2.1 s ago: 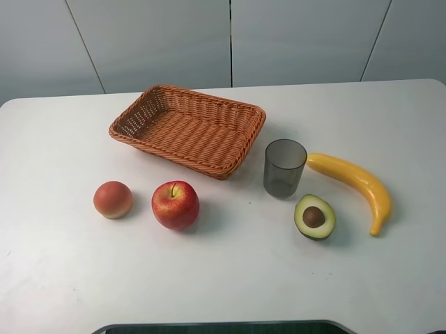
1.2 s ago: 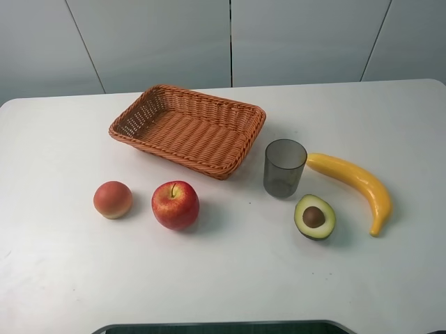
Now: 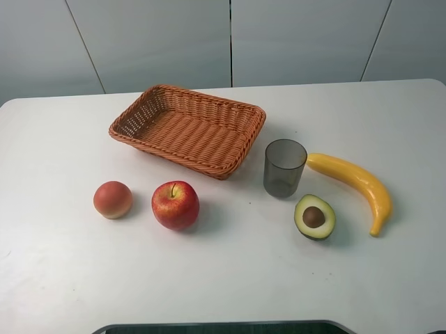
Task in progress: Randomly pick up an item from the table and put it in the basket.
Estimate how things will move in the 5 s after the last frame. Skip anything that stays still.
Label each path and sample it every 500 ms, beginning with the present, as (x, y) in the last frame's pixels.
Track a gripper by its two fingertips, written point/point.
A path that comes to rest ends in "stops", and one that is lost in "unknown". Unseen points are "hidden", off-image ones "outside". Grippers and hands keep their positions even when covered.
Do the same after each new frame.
black robot gripper: outside outside outside outside outside (341, 197)/(348, 185) (245, 211)/(260, 194) (172, 228)/(186, 202) (157, 231)/(166, 196) (154, 228)/(163, 191) (161, 230)/(169, 191)

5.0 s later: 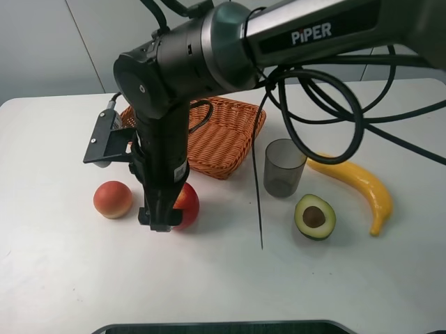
red apple: (176, 205) (176, 205) (176, 205) (176, 204) (177, 197) (178, 185) (178, 174) (205, 125) (223, 91) (216, 105) (214, 123)
black robot gripper: (161, 230)/(169, 191) (164, 230)/(172, 191) (167, 230)/(175, 191) (170, 230)/(177, 192) (170, 223)/(181, 186) (167, 209)/(186, 175) (164, 196)/(190, 164) (187, 139)/(223, 117) (203, 100)/(245, 85) (198, 115)/(236, 100) (195, 123)/(236, 106)

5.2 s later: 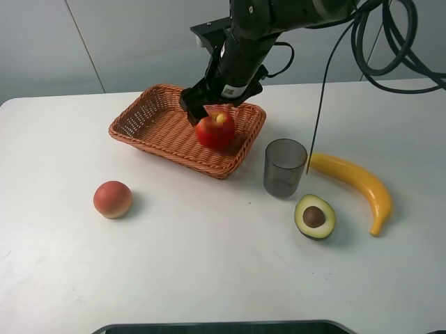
red apple: (215, 129) (196, 124) (185, 130) (188, 135) stops
black robot gripper: (194, 125)/(237, 106) (233, 106)/(283, 93) (309, 84)/(361, 78) (401, 74)/(445, 70) outside outside outside outside outside outside outside

